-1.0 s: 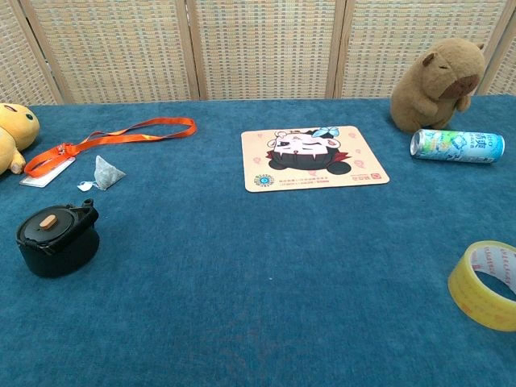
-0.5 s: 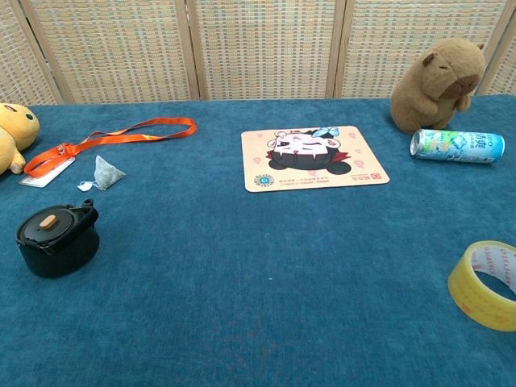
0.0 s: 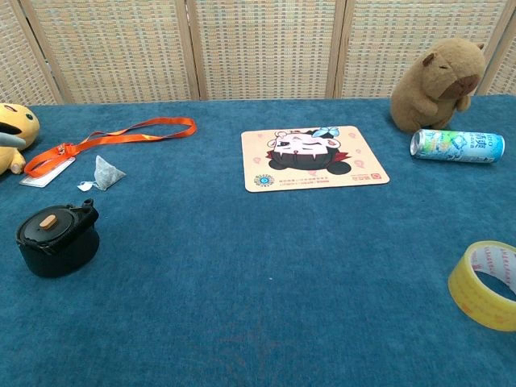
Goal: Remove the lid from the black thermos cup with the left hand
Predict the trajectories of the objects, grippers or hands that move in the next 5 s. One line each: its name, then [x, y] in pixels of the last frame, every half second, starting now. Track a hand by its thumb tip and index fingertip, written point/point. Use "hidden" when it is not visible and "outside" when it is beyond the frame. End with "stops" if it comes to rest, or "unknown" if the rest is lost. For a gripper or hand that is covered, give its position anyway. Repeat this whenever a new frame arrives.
black teapot body: [59, 240] [59, 240] [77, 238] [103, 231] stops
black lid with wooden knob: [48, 225] [48, 225] [68, 224] [94, 219] [94, 219] [94, 219] [94, 219] [94, 219] [94, 219] [95, 219] [81, 201]
left robot hand: [0, 218]/[25, 143] [3, 235]/[67, 157] [48, 256]/[110, 172] [95, 254]/[152, 164] [84, 222]/[131, 147] [84, 203]/[113, 180] [75, 214]/[95, 197] [81, 214]/[99, 203] [87, 219]/[102, 209] [90, 219]/[101, 211] [75, 198]/[85, 191]

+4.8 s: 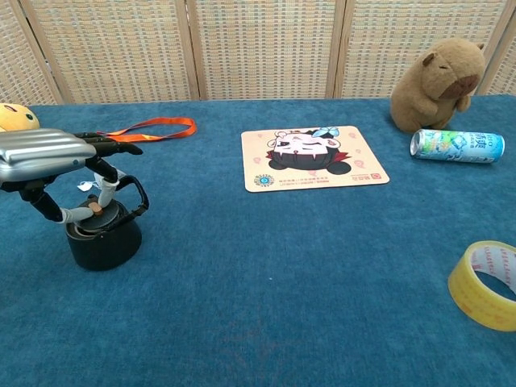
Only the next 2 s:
black lid with wooden knob: [98, 214] [56, 180] [37, 211] [23, 233] [23, 233]
left robot hand: [92, 212]/[102, 206] [48, 177]/[60, 170] [30, 199]/[61, 172] [14, 199]/[58, 139] outside

